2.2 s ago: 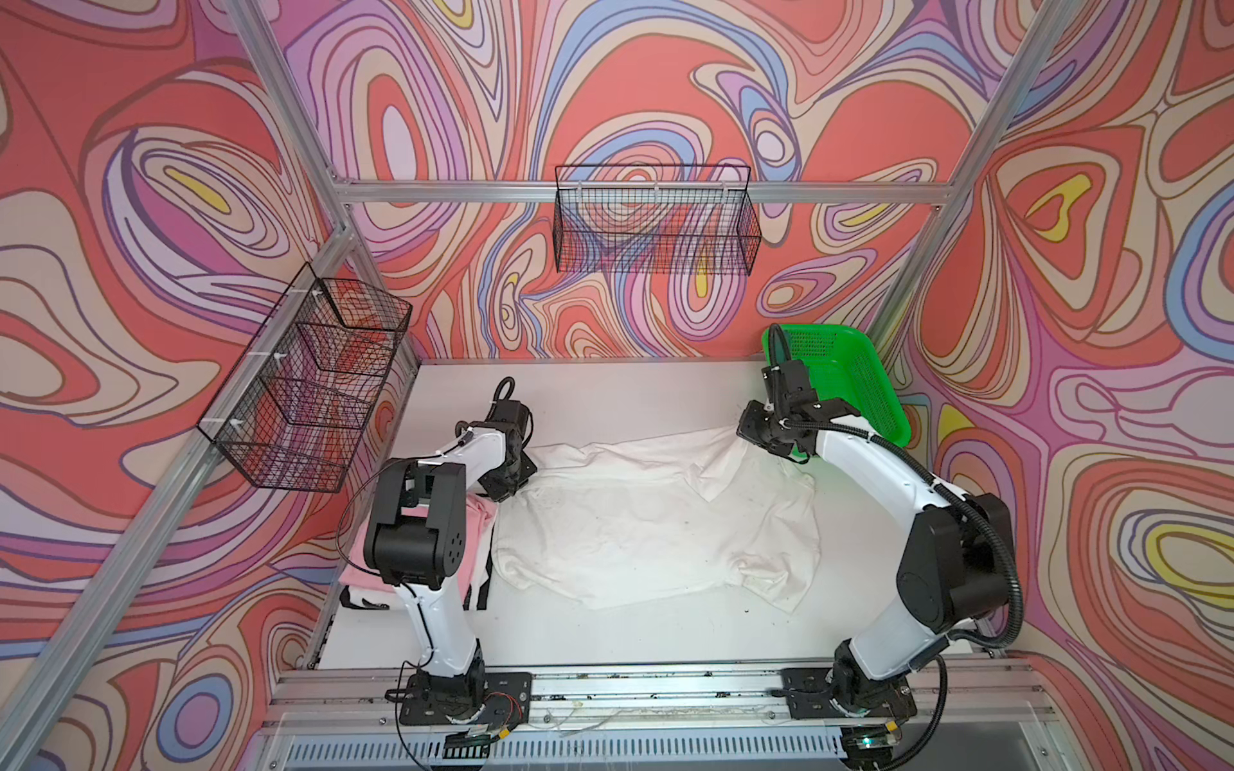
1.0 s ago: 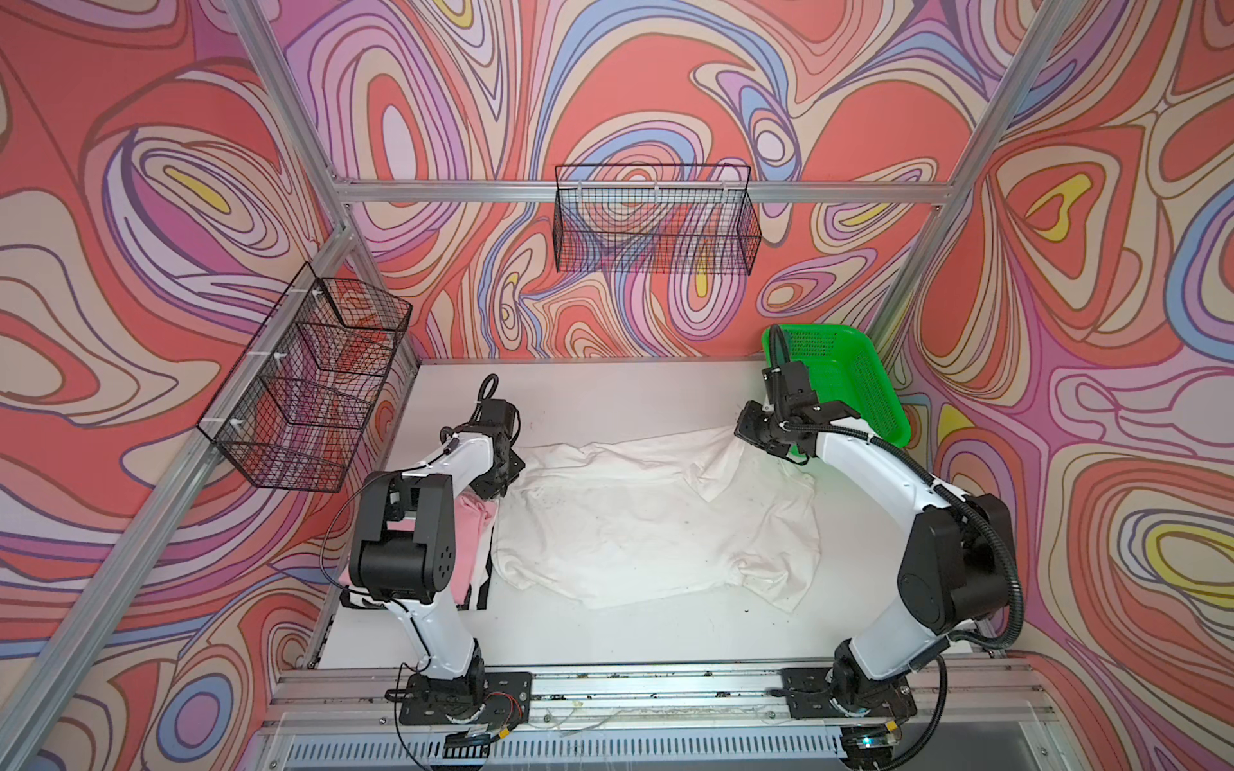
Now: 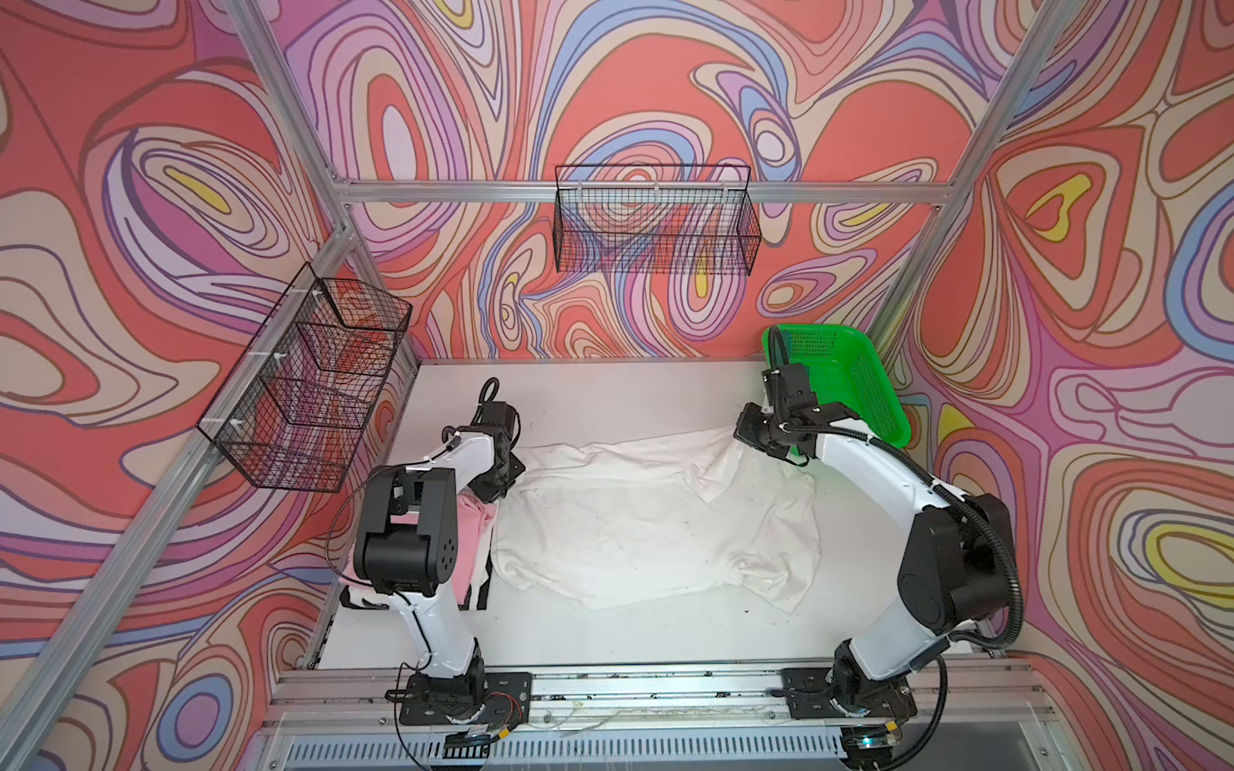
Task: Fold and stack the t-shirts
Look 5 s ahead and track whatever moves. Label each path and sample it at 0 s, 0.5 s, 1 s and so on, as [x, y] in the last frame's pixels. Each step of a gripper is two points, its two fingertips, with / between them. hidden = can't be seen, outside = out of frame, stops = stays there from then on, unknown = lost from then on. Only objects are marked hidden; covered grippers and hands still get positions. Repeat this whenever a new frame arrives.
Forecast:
white t-shirt: [659, 518] [658, 514] [657, 513] [658, 512] [659, 509] [659, 500] [655, 491] stops
robot's left gripper: [498, 488]/[499, 487] [494, 471]/[495, 470] [494, 473]/[495, 472] [495, 471]/[495, 470] [493, 428]/[494, 428] [502, 412]/[503, 412] [506, 386]/[506, 386] [498, 391]/[516, 372] [523, 428]/[547, 404] [532, 518]/[560, 495] [521, 556]/[551, 537]
robot's right gripper: [741, 432]/[741, 432] [743, 410]/[743, 410] [743, 408]/[743, 408] [742, 408]/[742, 408] [739, 375]/[739, 375] [727, 349]/[727, 349] [718, 329]/[718, 329] [712, 312]/[732, 320] [751, 388]/[775, 406] [760, 527]/[790, 547] [777, 549]/[810, 570]

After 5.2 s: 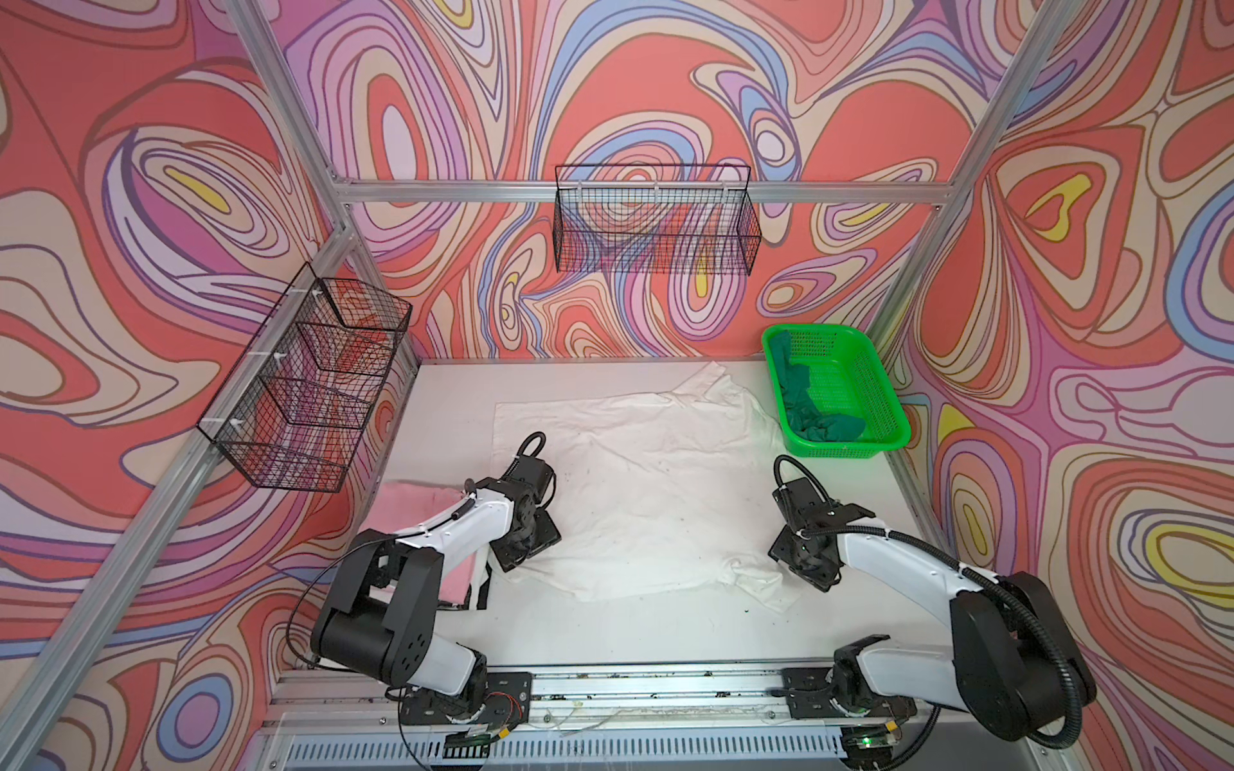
white t-shirt: [652, 492] [652, 492] [652, 492] [652, 492] [652, 492] [652, 492] [651, 495] [650, 498] [650, 499] [660, 513] [661, 517]
robot's left gripper: [516, 561]/[548, 543] [508, 548]/[543, 530] [487, 591]/[514, 567] [492, 594]/[511, 577] [501, 585]/[511, 576] [503, 582]/[504, 581] [491, 564]/[503, 557] [494, 565]/[523, 548] [510, 552]/[548, 532] [512, 562]/[557, 535] [518, 482]/[562, 454]
robot's right gripper: [782, 556]/[812, 575] [789, 542]/[815, 559] [765, 529]/[786, 544] [762, 525]/[783, 540] [760, 526]/[781, 541] [763, 524]/[785, 538] [769, 521]/[794, 532] [768, 523]/[791, 534] [781, 530]/[801, 545] [798, 565]/[816, 579] [789, 470]/[810, 487]

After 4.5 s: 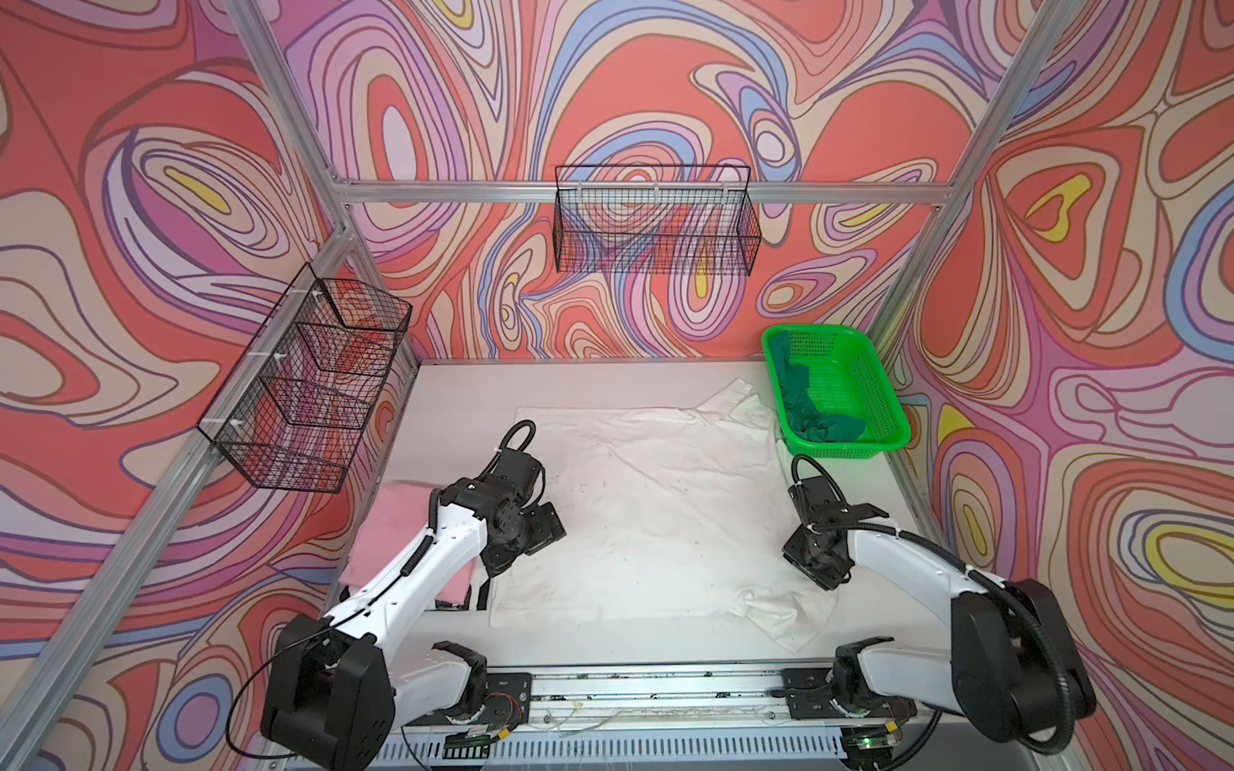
robot's left gripper: [512, 560]/[556, 534] [519, 492]/[563, 465] [506, 430]/[539, 403] [511, 421]/[538, 397] [517, 424]/[541, 401] [517, 426]/[541, 403] [513, 425]/[536, 401] [510, 422]/[532, 399] [512, 418]/[532, 396] [515, 417]/[532, 398] [521, 412]/[528, 405]
robot's right gripper: [797, 562]/[815, 576] [791, 484]/[813, 501] [740, 408]/[756, 420] [712, 429]/[725, 439] [707, 419]/[717, 427] [707, 409]/[713, 414] [703, 407]/[715, 416] [709, 404]/[717, 410] [707, 399]/[707, 399] [704, 373]/[704, 373] [699, 378]/[699, 378]

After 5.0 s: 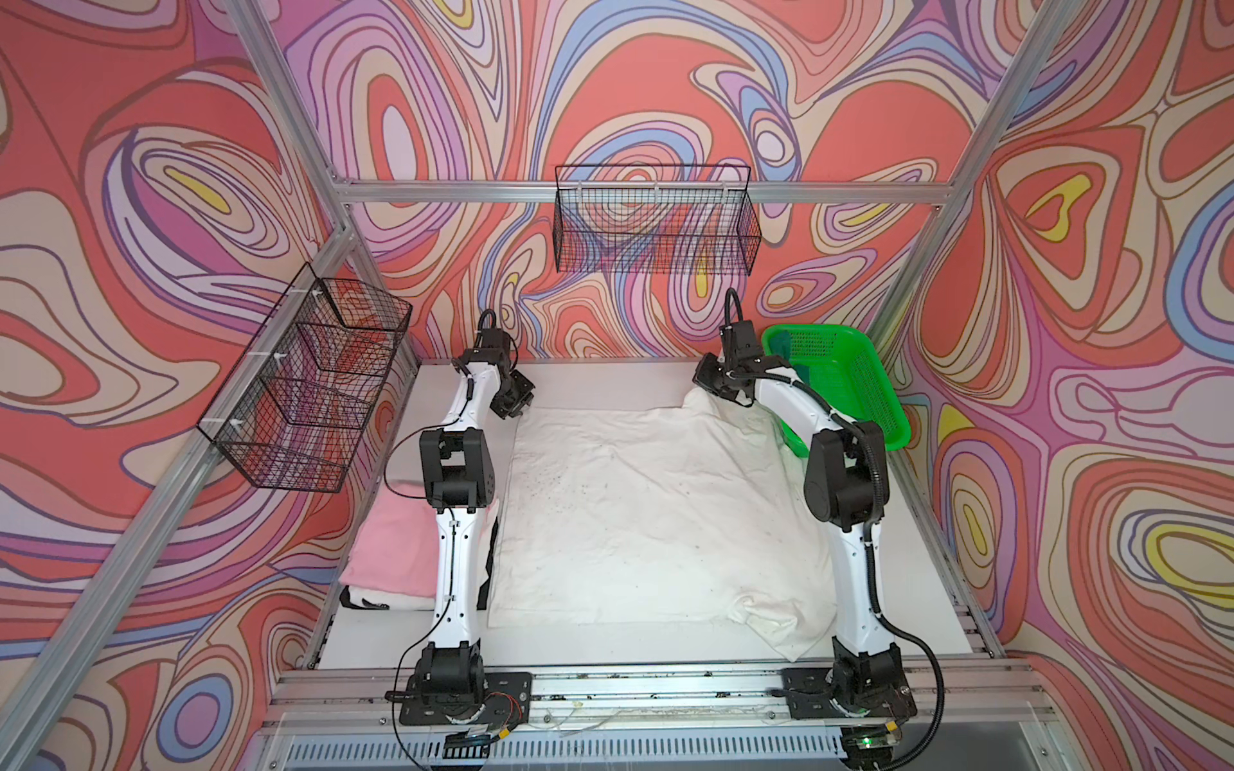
white t-shirt: [661, 517] [661, 516] [661, 513] [662, 516] [666, 530] [667, 540] stops
robot's left gripper: [521, 412]/[528, 405] [525, 409]/[525, 409] [519, 395]/[520, 395] [515, 409]/[516, 409] [504, 435]/[504, 434] [502, 470]/[503, 470] [507, 480]/[507, 479] [507, 492]/[507, 491] [499, 502]/[509, 490] [499, 489]/[515, 469] [524, 477]/[541, 460]
robot's right gripper: [699, 378]/[699, 378] [705, 374]/[705, 374] [722, 379]/[722, 379] [743, 391]/[743, 391] [753, 441]/[753, 441] [766, 468]/[766, 468] [773, 493]/[773, 493] [772, 509]/[772, 509] [770, 518]/[770, 518] [750, 500]/[769, 512] [752, 467]/[780, 480]

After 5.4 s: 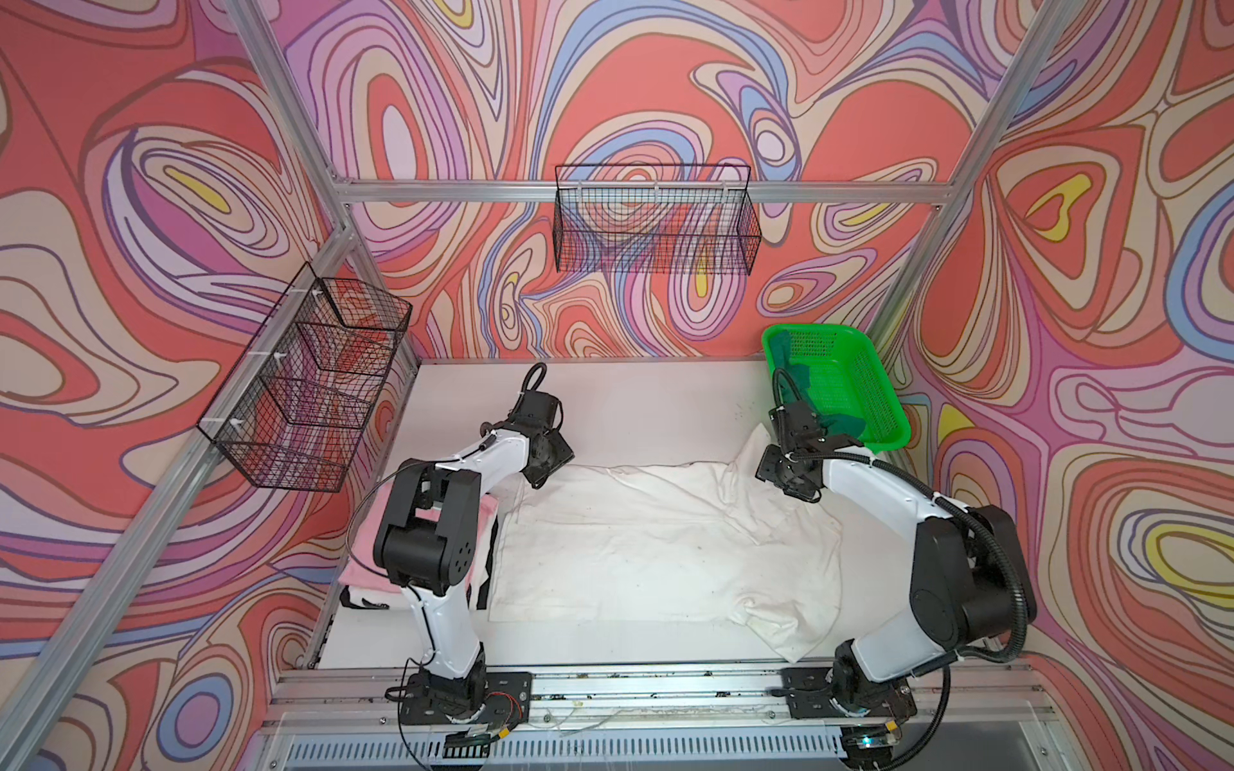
robot's left gripper: [547, 469]/[566, 456] [534, 474]/[553, 460] [533, 474]/[552, 461] [533, 475]/[552, 461] [533, 475]/[551, 461] [532, 475]/[551, 461] [532, 475]/[551, 461] [531, 475]/[550, 461] stops
robot's right gripper: [765, 471]/[793, 482] [795, 494]/[818, 508] [796, 486]/[811, 497] [797, 490]/[812, 500] [803, 495]/[805, 496] [813, 492]/[813, 492] [823, 506]/[823, 506] [820, 530]/[820, 530] [820, 538]/[820, 538] [809, 560]/[809, 560] [784, 494]/[798, 510]

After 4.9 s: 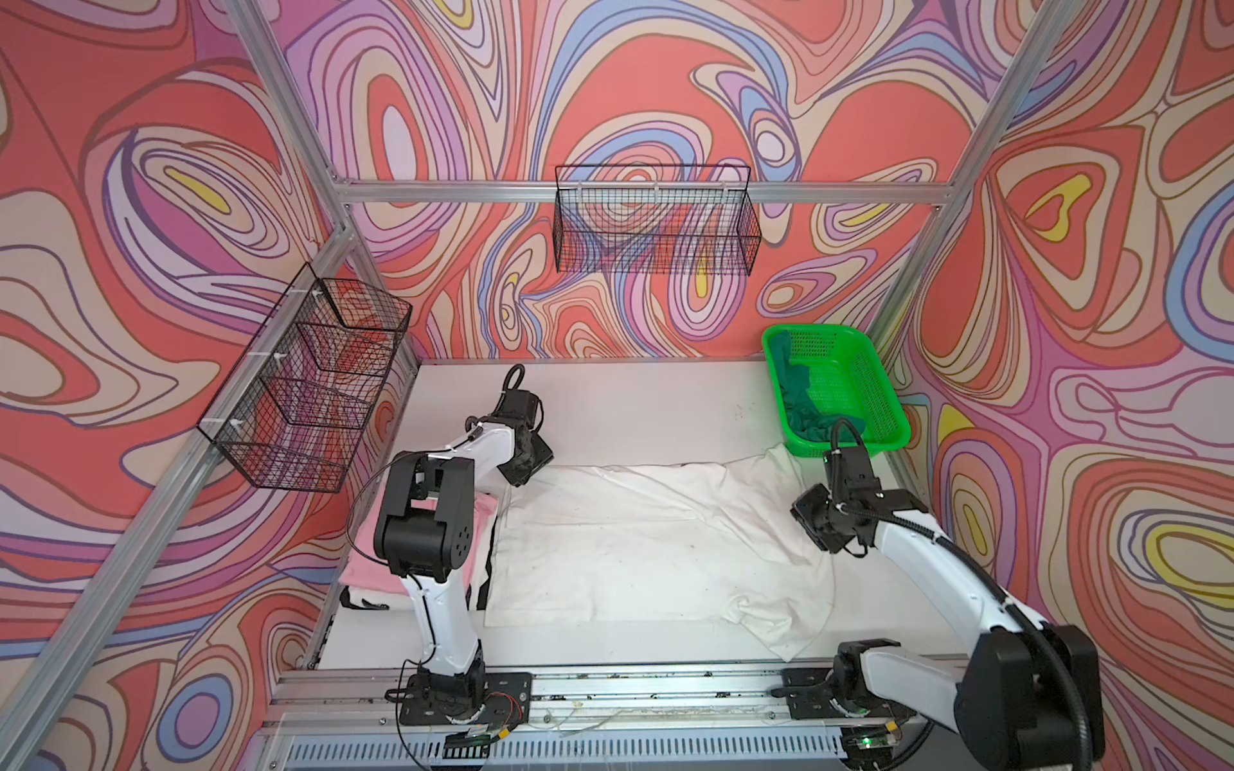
white t-shirt: [665, 545] [664, 544] [662, 533] [660, 522] stops
robot's left gripper: [524, 475]/[542, 460] [523, 474]/[541, 459] [521, 458]/[539, 444] [522, 442]/[544, 425] [513, 430]/[546, 398] [484, 562]/[518, 517] [484, 633]/[511, 588] [486, 629]/[509, 595] [490, 614]/[504, 595] [502, 593]/[503, 593] [504, 582]/[505, 581]
robot's right gripper: [794, 513]/[807, 529] [752, 465]/[764, 475] [758, 452]/[769, 461] [747, 429]/[758, 438] [767, 399]/[791, 419] [789, 523]/[819, 547] [789, 559]/[821, 584] [786, 559]/[818, 583] [784, 558]/[815, 582] [785, 576]/[815, 599] [758, 600]/[787, 614]

